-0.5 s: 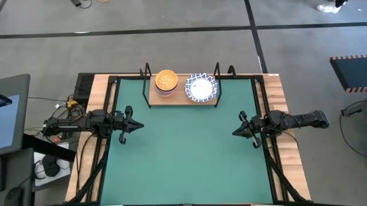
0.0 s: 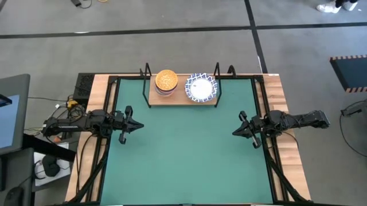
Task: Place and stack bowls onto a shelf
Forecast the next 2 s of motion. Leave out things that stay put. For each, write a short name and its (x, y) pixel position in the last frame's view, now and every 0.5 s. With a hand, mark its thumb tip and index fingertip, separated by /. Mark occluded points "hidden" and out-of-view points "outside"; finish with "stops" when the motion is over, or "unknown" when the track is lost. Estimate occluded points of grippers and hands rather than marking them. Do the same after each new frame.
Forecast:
human hand: outside (0, 205)/(6, 195) (1, 205)/(16, 190) (0, 205)/(9, 189) (0, 205)/(10, 191)

